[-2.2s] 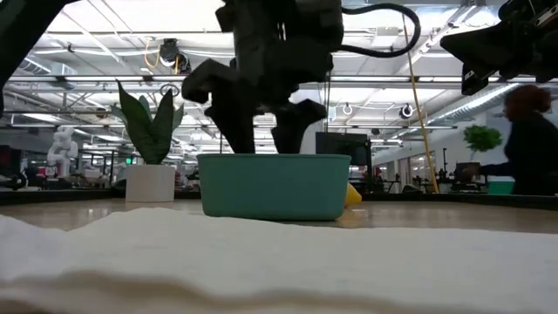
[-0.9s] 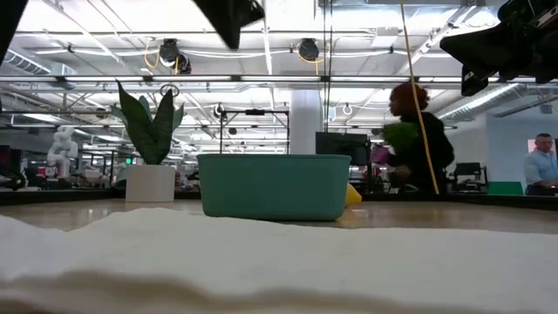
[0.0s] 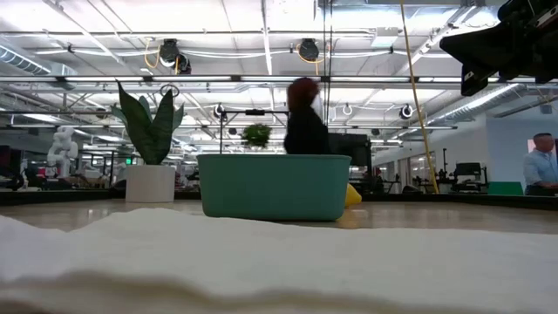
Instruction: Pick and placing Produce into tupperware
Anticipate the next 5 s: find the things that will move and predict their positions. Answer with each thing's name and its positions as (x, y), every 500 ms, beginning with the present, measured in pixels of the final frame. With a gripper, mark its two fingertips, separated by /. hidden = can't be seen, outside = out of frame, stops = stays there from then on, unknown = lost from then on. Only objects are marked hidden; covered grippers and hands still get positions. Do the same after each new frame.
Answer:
robot's left gripper: outside outside (177, 26)/(177, 26) (164, 61)/(164, 61) (162, 78)/(161, 78) (162, 78)/(162, 78) (162, 79)/(162, 79) (162, 80)/(161, 79) stops
robot's right gripper: (444, 69)/(444, 69) (444, 69)/(444, 69) (444, 68)/(444, 68) (436, 83)/(436, 83) (426, 90)/(426, 90) (399, 76)/(399, 76) (371, 53)/(371, 53) (339, 55)/(339, 55) (323, 81)/(323, 81) (323, 83)/(323, 83) (326, 113)/(326, 113)

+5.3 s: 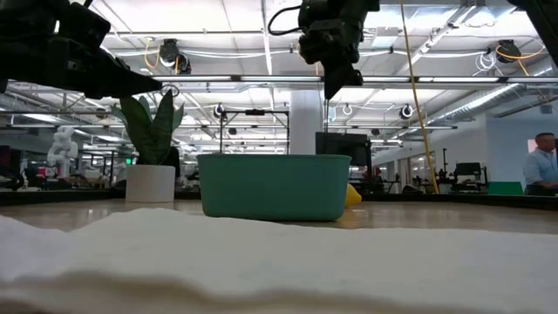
robot's left gripper: (162, 85)/(161, 84) (162, 88)/(160, 88) (162, 88)/(160, 88) (162, 88)/(160, 88) (161, 89)/(160, 89) (161, 92)/(159, 92) (160, 94)/(159, 94) stops
robot's right gripper: (331, 108)/(331, 108) (334, 107)/(334, 108) (329, 107)/(331, 110) (330, 102)/(340, 115) (333, 134)/(344, 143) (333, 164)/(344, 170) (336, 190)/(348, 193) (347, 209)/(359, 210) (343, 212)/(354, 213) (347, 212)/(356, 213) (350, 212)/(353, 213)

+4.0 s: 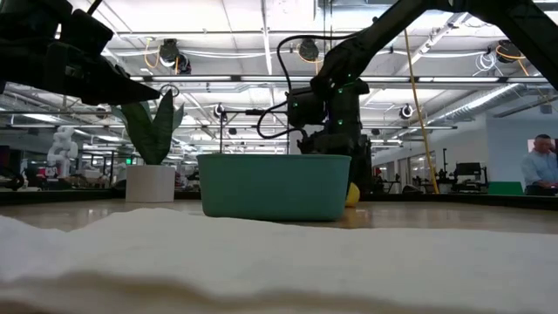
yellow lemon: (348, 195) (352, 195) (355, 195) (356, 191) (343, 173) (330, 154) (323, 120) (316, 96) (309, 76) (303, 58) (300, 55)
robot's right gripper: (343, 212)/(354, 213) (347, 212)/(356, 213) (350, 212)/(353, 213) (355, 212)/(357, 213) (349, 197)/(351, 199) (330, 169)/(333, 173) (322, 135)/(325, 140) (313, 109)/(316, 117) (309, 100)/(312, 110) (301, 68)/(303, 81) (295, 56)/(296, 71)

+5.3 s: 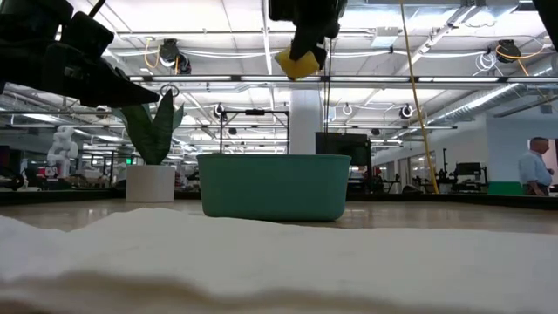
yellow lemon: (297, 62) (295, 97) (294, 116) (294, 137) (292, 154) (294, 162) (296, 167) (297, 168) hidden hidden hidden
teal tupperware container: (274, 187) (274, 187) (274, 187) (274, 187) (274, 187) (274, 187) (274, 187) (274, 187) (282, 187) (295, 188) (295, 188)
robot's right gripper: (293, 70)/(293, 86) (289, 104)/(287, 123) (286, 129)/(283, 147) (282, 142)/(280, 160) (282, 162)/(280, 179) (282, 165)/(281, 181) (292, 184)/(285, 192) (298, 186)/(284, 192) (303, 202)/(288, 207) (305, 211)/(290, 215) (306, 210)/(289, 215)

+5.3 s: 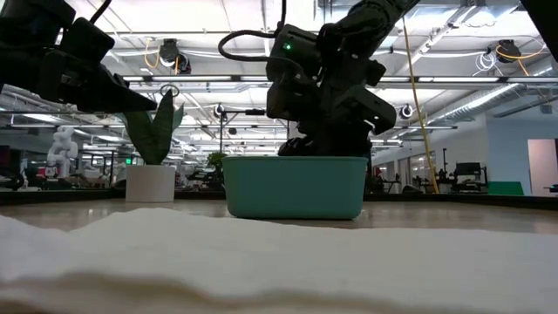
robot's right gripper: (306, 210)/(290, 215) (298, 146)/(286, 154) (296, 75)/(294, 78) (292, 58)/(292, 58) outside outside outside outside (428, 16)/(428, 16) (429, 42)/(429, 42) (431, 57)/(431, 57)

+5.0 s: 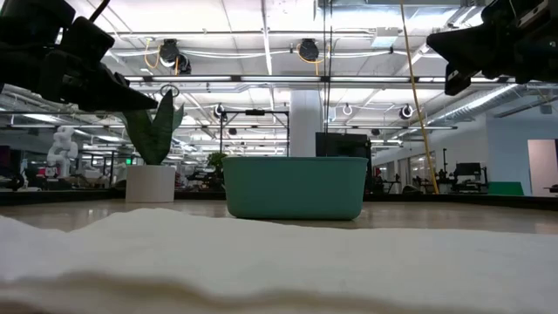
robot's left gripper: (158, 104)/(157, 104) (164, 83)/(163, 82) (194, 49)/(194, 48) (239, 56)/(239, 55) (267, 64)/(266, 63) (291, 85)/(290, 84) (295, 106)/(294, 106) (284, 123)/(280, 124) (285, 128)/(279, 129) (289, 135)/(263, 139) (296, 154)/(246, 164)
robot's right gripper: (431, 57)/(431, 57) (431, 59)/(431, 59) (430, 61)/(430, 61) (430, 68)/(430, 68) (430, 77)/(430, 77) (428, 87)/(428, 87) (425, 89)/(425, 89) (425, 91)/(425, 91) (424, 84)/(424, 84) stops

